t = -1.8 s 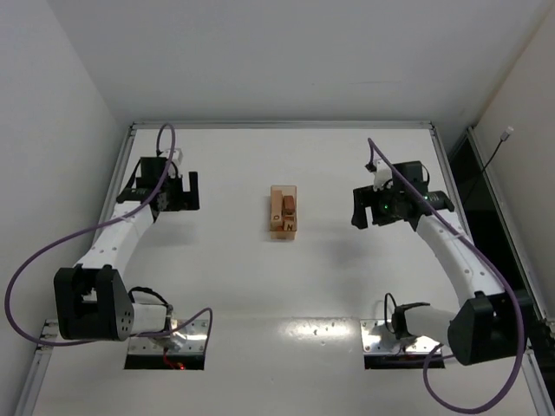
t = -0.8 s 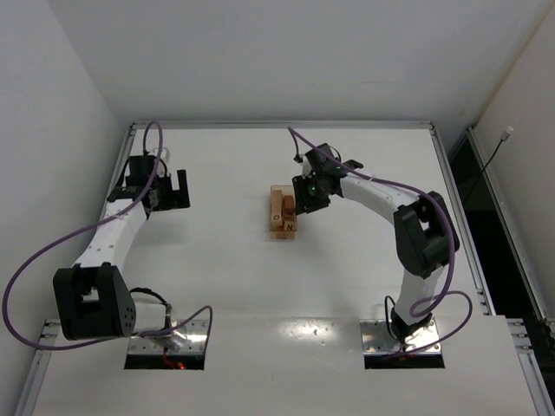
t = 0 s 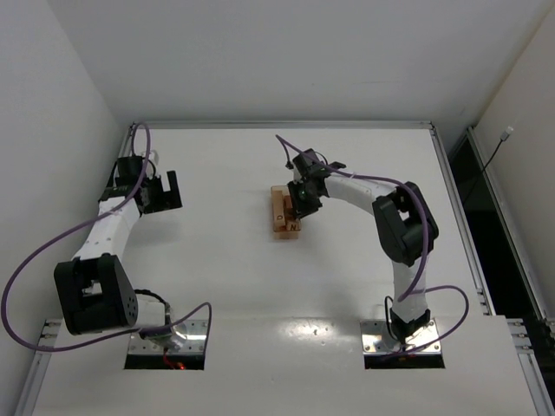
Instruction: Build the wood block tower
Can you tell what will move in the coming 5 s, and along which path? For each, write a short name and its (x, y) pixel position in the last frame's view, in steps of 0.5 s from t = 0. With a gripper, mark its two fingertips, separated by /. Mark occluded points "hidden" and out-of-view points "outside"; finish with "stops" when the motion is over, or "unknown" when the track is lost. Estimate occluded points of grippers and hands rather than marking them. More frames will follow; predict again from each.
clear amber plastic box: (285, 211) (298, 208) (297, 209) (295, 209) (293, 223) (292, 232) (283, 232) (286, 222) (285, 200) (289, 187) (355, 162)
long reddish-brown block: hidden hidden hidden (282, 207) (280, 223) (272, 242) (261, 269) (263, 279) stops
long light wood block: (277, 205) (289, 205) (290, 206) (290, 206) (290, 219) (289, 231) hidden hidden hidden (289, 266) (289, 266)
reddish-brown arch block: (290, 205) (298, 199) hidden hidden hidden hidden (299, 236) (298, 248) hidden (297, 250) (297, 250)
wood cube with letter D: (280, 219) (300, 221) hidden hidden hidden hidden hidden hidden (293, 279) stops
small light wood cube: (292, 225) (312, 217) hidden hidden hidden (307, 228) hidden hidden hidden (309, 272) (309, 272)
robot's left gripper: (152, 208)/(181, 203) (151, 208)/(180, 202) (142, 201)/(172, 194) (132, 200)/(163, 193) (130, 204)/(161, 196) (133, 206)/(164, 199) (138, 206)/(168, 199) (139, 206)/(169, 199) (140, 203)/(170, 196) (144, 202)/(173, 196) (151, 197)/(180, 192)
robot's right gripper: (295, 217)/(297, 217) (311, 205)/(311, 205) (330, 186)/(330, 186) (302, 193)/(302, 193) (298, 224)/(298, 224) (290, 228)/(290, 228) (287, 226)/(287, 226) (288, 218)/(288, 218) (287, 200)/(287, 200) (297, 167)/(297, 167) (378, 156)/(378, 156)

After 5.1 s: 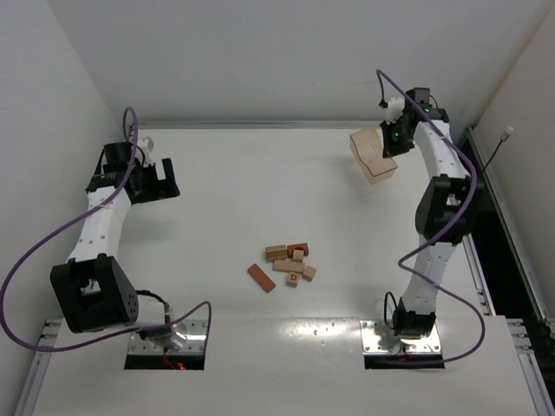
clear amber plastic box: (373, 155) (396, 159) (400, 163) stops
long reddish-brown block: (261, 277) (261, 277) (261, 277) (261, 277) (261, 277) (261, 277) (261, 277) (261, 277) (260, 280) (261, 276) (278, 246)
robot's left gripper: (151, 197)/(180, 192) (152, 196)/(180, 192) (153, 196)/(181, 191) (155, 193)/(182, 189) (159, 198)/(186, 194) (151, 203)/(182, 202) (141, 206)/(173, 202) (138, 209)/(170, 204) (138, 214)/(169, 209) (135, 212)/(166, 207) (135, 207)/(166, 201)
robot's right gripper: (383, 156)/(383, 156) (405, 160)/(405, 160) (399, 166)/(418, 165) (385, 146)/(403, 140) (298, 234)/(297, 214) (260, 271)/(260, 251) (258, 276)/(265, 263) (258, 279)/(264, 268) (254, 289)/(261, 278) (257, 278)/(260, 273) (277, 202)/(283, 200)

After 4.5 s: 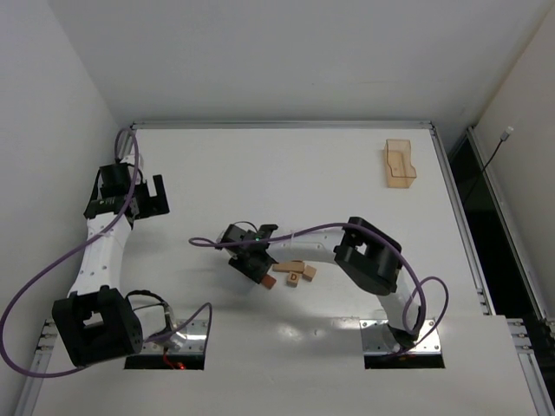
long reddish-brown block: (261, 276) (278, 246) (295, 216) stops
robot's left gripper: (135, 212)/(166, 207) (135, 207)/(166, 201) (140, 203)/(169, 196) (144, 204)/(173, 198) (148, 203)/(177, 198) (222, 202)/(239, 217) (266, 271)/(267, 288) (273, 267)/(272, 287) (282, 263)/(279, 282) (284, 264)/(281, 282) (288, 262)/(286, 276)
robot's right gripper: (257, 278)/(260, 273) (277, 202)/(283, 200) (300, 205)/(305, 205) (295, 215)/(300, 215) (279, 209)/(303, 204) (331, 140)/(359, 127) (391, 173)/(421, 166) (410, 180)/(440, 178) (413, 183)/(445, 183) (414, 188)/(445, 189) (412, 193)/(443, 194)

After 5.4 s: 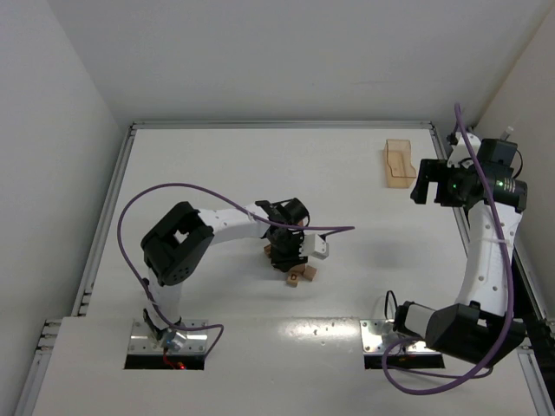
long light wood block: (291, 263) (296, 244) (275, 226) (266, 216) (279, 211) (285, 214) (288, 217) stops
robot's left gripper: (288, 267)/(287, 272) (294, 251)/(295, 257) (257, 191)/(264, 193) (265, 223)/(271, 223) (280, 215)/(285, 214) (286, 218)/(292, 217) (287, 221)/(292, 221) (283, 220)/(297, 219) (276, 202)/(278, 202) (265, 225)/(265, 225) (270, 223)/(270, 223)
robot's right gripper: (412, 194)/(443, 195) (405, 197)/(434, 199) (399, 195)/(425, 205) (404, 187)/(430, 200) (402, 189)/(428, 201) (397, 189)/(422, 201) (396, 187)/(422, 198) (394, 187)/(420, 198) (377, 194)/(387, 196) (341, 196)/(341, 196) (315, 211)/(315, 211)

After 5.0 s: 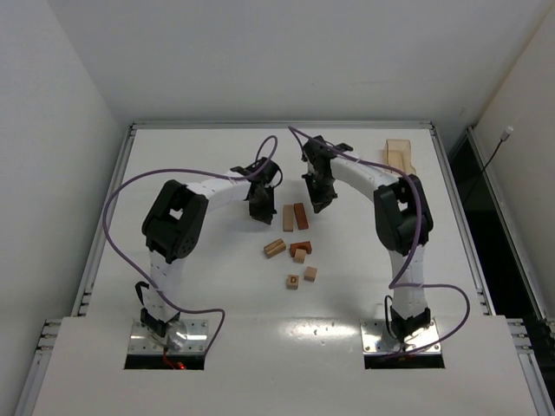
robot's left gripper: (271, 223)/(271, 223) (274, 221)/(274, 221) (269, 216)/(269, 216) (270, 216)/(270, 216) (272, 216)/(272, 216) (272, 216)/(272, 216) (272, 216)/(272, 216) (271, 216)/(272, 215) (241, 216)/(248, 215) (234, 220)/(256, 228) (247, 229)/(266, 243)
robot's right gripper: (315, 212)/(315, 212) (309, 220)/(309, 220) (307, 228)/(310, 228) (306, 230)/(312, 229) (312, 219)/(313, 219) (308, 213)/(312, 212) (305, 213)/(312, 212) (308, 212)/(308, 212) (345, 209)/(354, 206) (327, 253)/(340, 232) (329, 255)/(337, 237)

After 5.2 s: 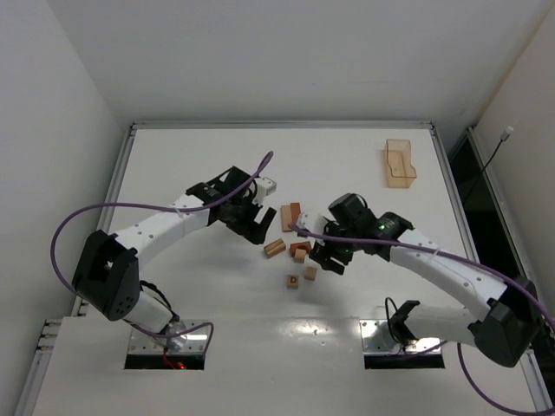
small light wood cube: (310, 274) hidden (310, 274) (310, 274) hidden hidden hidden hidden (291, 194) (288, 205) (291, 208)
robot's left gripper: (244, 228)/(264, 242) (220, 213)/(246, 223) (206, 209)/(233, 214) (204, 211)/(231, 215) (205, 212)/(232, 216) (204, 211)/(231, 214) (202, 215)/(229, 217) (192, 204)/(221, 204) stops
robot's right gripper: (322, 267)/(326, 251) (314, 289)/(315, 270) (301, 277)/(305, 260) (303, 277)/(307, 261) (310, 281)/(313, 269) (310, 284)/(311, 275) (305, 268)/(307, 262) (288, 197)/(294, 194) (287, 195)/(293, 195) (284, 207)/(289, 207) (288, 210)/(293, 209)

